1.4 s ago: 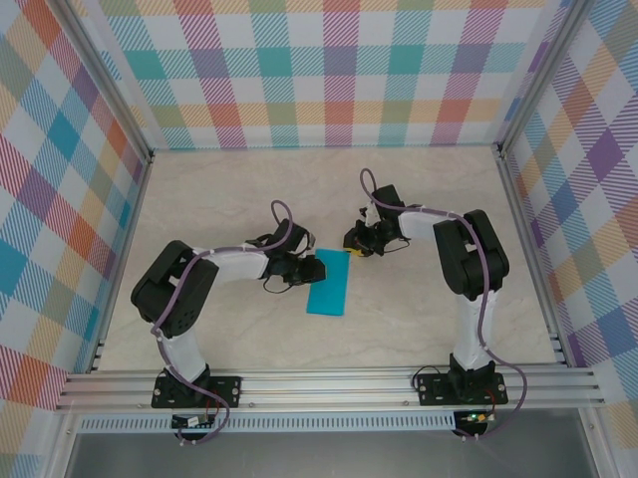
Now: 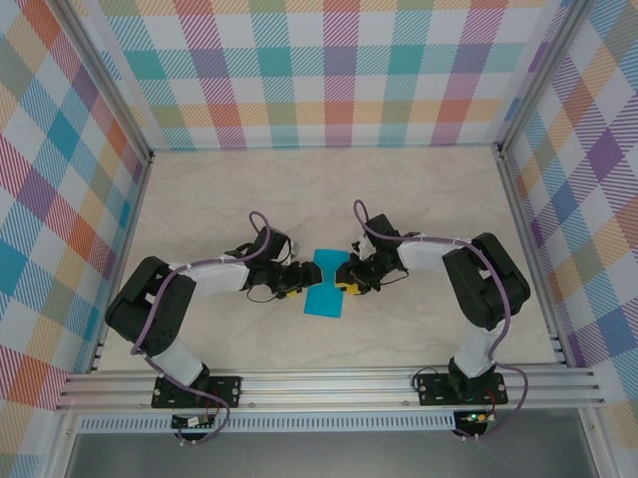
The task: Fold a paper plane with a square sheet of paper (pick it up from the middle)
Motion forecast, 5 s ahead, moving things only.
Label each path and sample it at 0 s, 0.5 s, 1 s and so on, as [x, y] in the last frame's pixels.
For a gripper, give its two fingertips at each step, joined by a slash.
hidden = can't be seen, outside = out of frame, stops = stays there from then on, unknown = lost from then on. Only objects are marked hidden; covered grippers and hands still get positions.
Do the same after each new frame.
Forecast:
robot's left gripper: [302, 289]/[321, 281] [303, 290]/[321, 282] [304, 290]/[321, 283] [315, 291]/[330, 285] [317, 285]/[325, 281] [320, 279]/[324, 277] stops
robot's right gripper: [335, 286]/[341, 289] [336, 288]/[342, 291] [336, 288]/[342, 292] [335, 289]/[341, 292] [338, 282]/[347, 286] [316, 310]/[336, 302] [305, 312]/[325, 299] [316, 305]/[328, 298] [317, 304]/[329, 297] [321, 304]/[337, 297] [308, 312]/[330, 299]

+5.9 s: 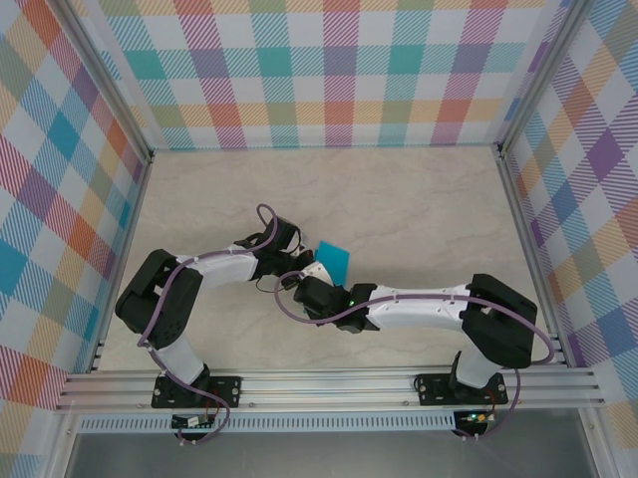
robot's left gripper: [320, 277]/[320, 277] [321, 277]/[321, 277] [303, 272]/[318, 264] [292, 278]/[304, 272] [300, 283]/[312, 278] [306, 286]/[318, 282] [314, 281]/[322, 278] [326, 281]/[327, 280] [328, 278]/[329, 278] [327, 284]/[329, 283] [326, 285]/[329, 283]
robot's right gripper: [313, 302]/[322, 297] [320, 299]/[322, 298] [328, 296]/[328, 296] [331, 292]/[332, 292] [337, 287]/[338, 287] stops

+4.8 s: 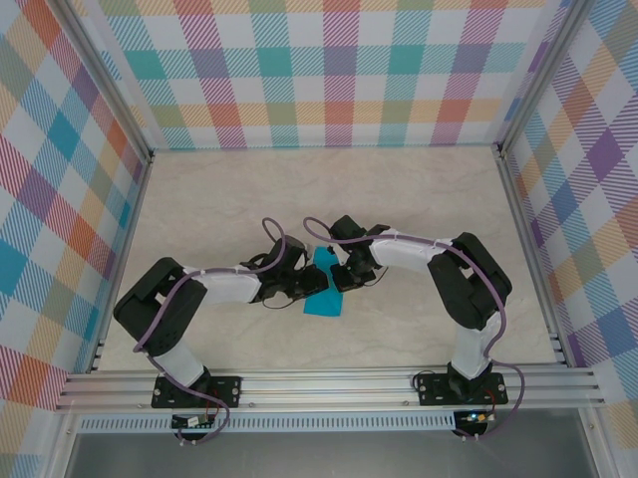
robot's right gripper: [341, 288]/[342, 287] [341, 288]/[342, 287] [339, 287]/[345, 285] [333, 292]/[334, 293] [328, 301]/[329, 301] [330, 304]/[332, 305] [332, 307]/[334, 308] [332, 307]/[333, 308] [340, 318]/[342, 319] [335, 304]/[336, 304] [336, 314]/[338, 315]

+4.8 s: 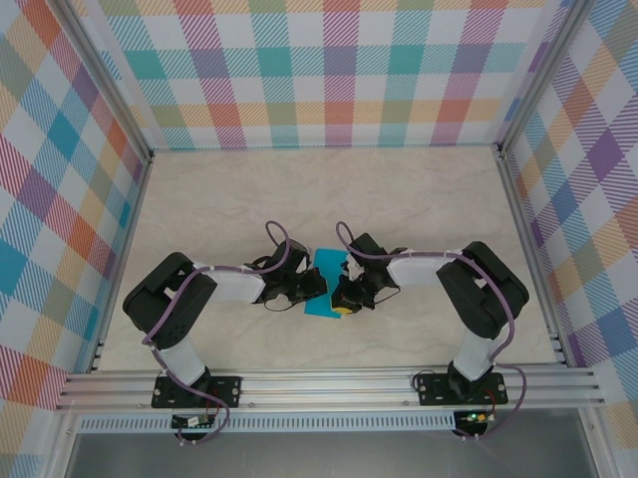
robot's left gripper: [326, 291]/[326, 291] [326, 291]/[326, 291] [326, 291]/[326, 291] [324, 289]/[325, 289] [318, 280]/[318, 280] [308, 272]/[309, 271] [322, 266]/[323, 265] [323, 280]/[324, 280] stops
robot's right gripper: [333, 310]/[334, 311] [343, 320]/[345, 320] [330, 304]/[332, 305] [334, 311]/[335, 312] [335, 312]/[336, 312] [335, 311]/[335, 312] [334, 311]/[335, 311] [331, 306]/[333, 307] [329, 307]/[331, 308] [338, 318]/[342, 320] [344, 312]/[351, 315]

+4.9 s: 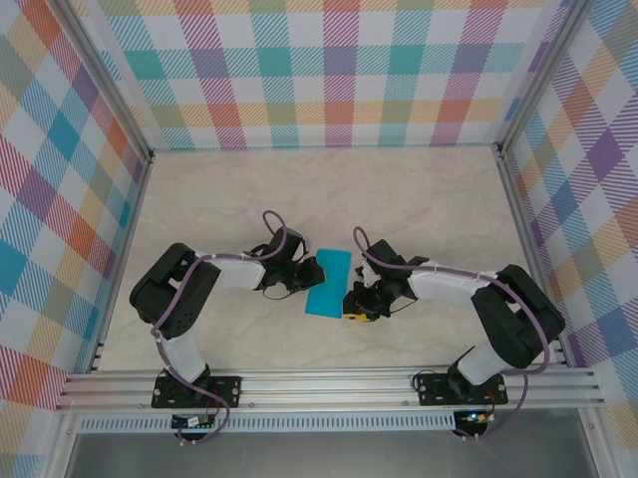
robot's left gripper: [323, 281]/[324, 280] [322, 278]/[327, 275] [315, 266]/[322, 263] [304, 272]/[311, 269] [309, 270]/[314, 268] [324, 281]/[328, 280] stops
robot's right gripper: [344, 315]/[350, 317] [345, 306]/[355, 310] [344, 297]/[356, 302] [337, 286]/[348, 292] [338, 277]/[352, 286] [334, 281]/[348, 288] [333, 285]/[347, 292] stops

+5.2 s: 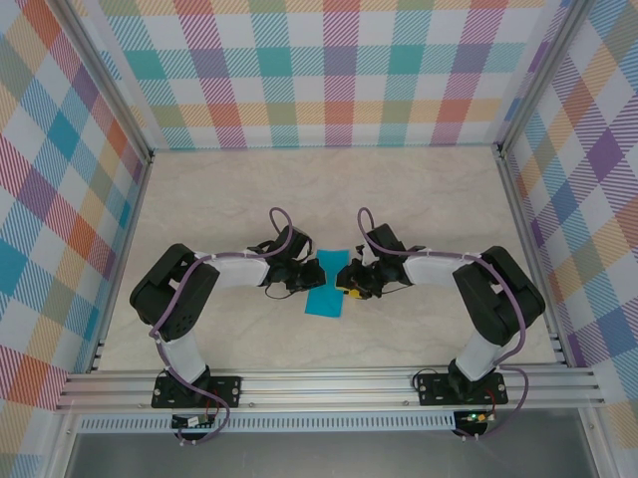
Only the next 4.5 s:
folded teal paper: [328, 283] [327, 283] [334, 274] [372, 247] [351, 276] [343, 282] stops
robot's left gripper: [322, 283]/[324, 282] [322, 282]/[324, 282] [315, 269]/[321, 267] [276, 270]/[286, 267] [240, 280]/[253, 274] [255, 293]/[270, 285] [290, 275]/[301, 269] [320, 269]/[325, 267] [337, 270]/[339, 269] [335, 271]/[337, 270]
robot's right gripper: [337, 287]/[344, 291] [333, 286]/[340, 291] [337, 287]/[338, 287] [376, 255]/[378, 255] [329, 287]/[338, 284] [337, 280]/[343, 281] [328, 291]/[330, 292] [336, 288]/[339, 290] [358, 288]/[367, 294] [353, 293]/[362, 300]

